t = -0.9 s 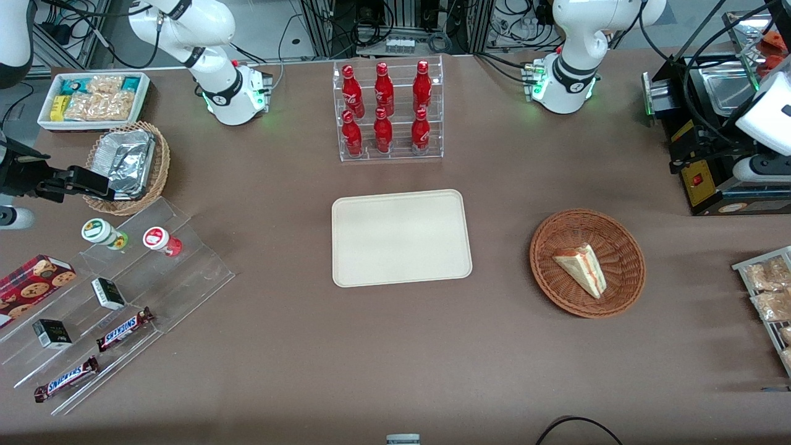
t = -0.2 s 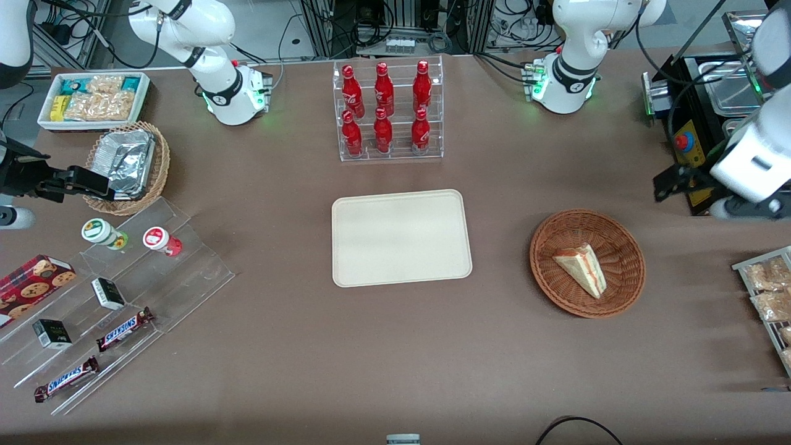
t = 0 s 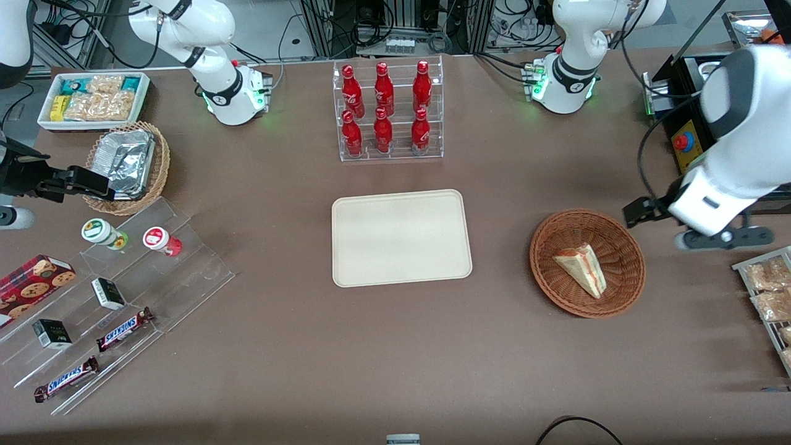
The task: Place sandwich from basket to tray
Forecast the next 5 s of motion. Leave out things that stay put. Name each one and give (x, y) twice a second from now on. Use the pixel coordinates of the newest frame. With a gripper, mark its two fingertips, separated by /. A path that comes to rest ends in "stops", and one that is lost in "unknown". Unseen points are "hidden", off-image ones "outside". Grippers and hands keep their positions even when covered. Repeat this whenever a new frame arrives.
triangular sandwich: (582, 268) (582, 268) (582, 268) (582, 268) (582, 268) (582, 271) (594, 261) (535, 250) (463, 245) (416, 241) (400, 239)
gripper: (632, 222)/(678, 219) (590, 248)/(629, 237) (580, 257)/(611, 240) (575, 261)/(604, 245) (568, 268)/(596, 252) (573, 265)/(587, 258) (594, 254)/(599, 251) (530, 230)/(536, 229) (453, 228)/(459, 228) (411, 226)/(416, 227) (395, 227)/(400, 228)

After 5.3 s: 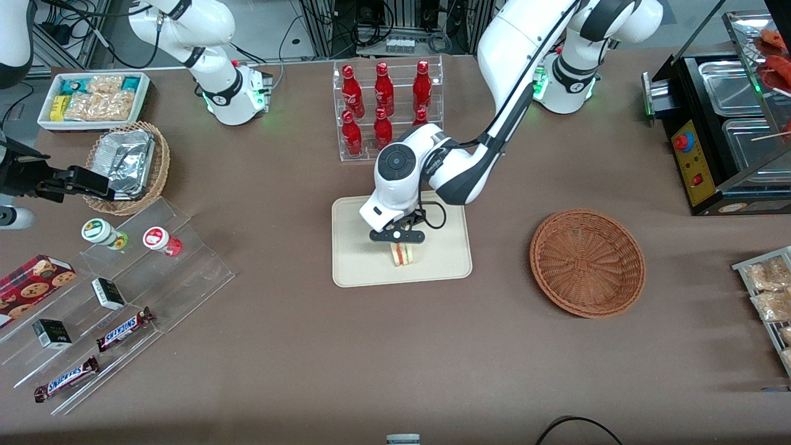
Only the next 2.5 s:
gripper: (396, 226)/(402, 226) (394, 222)/(409, 222) (400, 209)/(438, 208) (475, 197)/(519, 191) (568, 190)/(617, 189) (639, 180)/(690, 181)

